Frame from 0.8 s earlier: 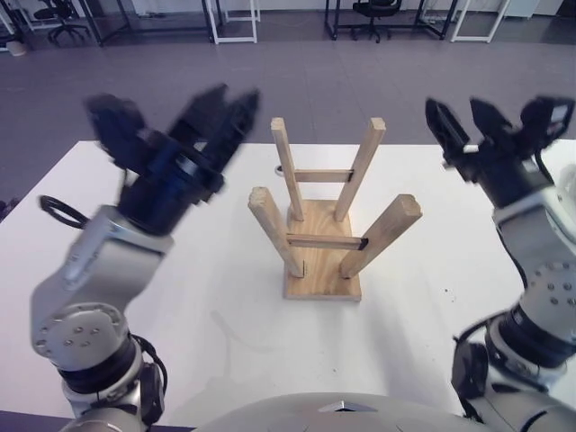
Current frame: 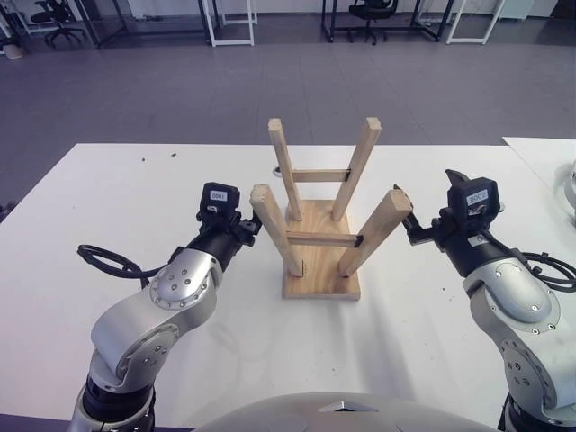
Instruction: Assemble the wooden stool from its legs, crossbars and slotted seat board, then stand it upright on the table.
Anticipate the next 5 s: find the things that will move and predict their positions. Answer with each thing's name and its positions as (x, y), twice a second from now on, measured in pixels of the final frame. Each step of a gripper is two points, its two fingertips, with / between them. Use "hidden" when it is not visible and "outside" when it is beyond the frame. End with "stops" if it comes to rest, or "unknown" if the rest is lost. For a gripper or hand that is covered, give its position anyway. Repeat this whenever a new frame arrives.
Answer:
wooden stool: (325, 220) (327, 219) (326, 217) (325, 215) (320, 219) (295, 247) (320, 228) (318, 226) (316, 224) (315, 232) (314, 233)
left gripper: (214, 191)/(258, 202) (192, 67)/(224, 67) (189, 68)/(212, 67) (186, 69)/(200, 67) (189, 104)/(197, 105) (214, 278)/(229, 297) (239, 229)/(252, 246) (226, 225)/(246, 238) (213, 220)/(240, 230) (236, 242)/(252, 263) (247, 247)/(254, 273)
right gripper: (446, 170)/(395, 185) (483, 42)/(445, 42) (466, 80)/(429, 80) (448, 118)/(414, 118) (426, 165)/(396, 170) (385, 255)/(367, 280) (385, 236)/(368, 256) (402, 237)/(379, 256) (419, 238)/(391, 257) (390, 247)/(371, 277) (378, 247)/(365, 277)

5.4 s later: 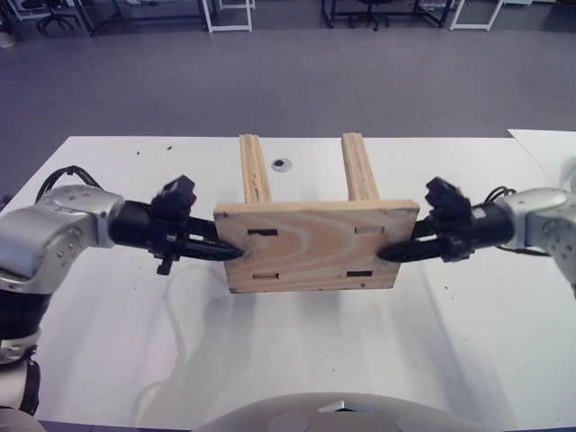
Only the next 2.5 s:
wooden stool: (314, 225) (316, 242) (329, 257) (333, 260) stops
left gripper: (239, 232)/(245, 254) (207, 229)/(215, 215) (211, 211)/(211, 196) (149, 217)/(173, 205) (85, 224)/(136, 216) (87, 217)/(140, 208)
right gripper: (392, 234)/(376, 255) (417, 218)/(404, 223) (425, 228)/(427, 207) (414, 213)/(436, 196) (400, 195)/(440, 188) (402, 193)/(441, 183)

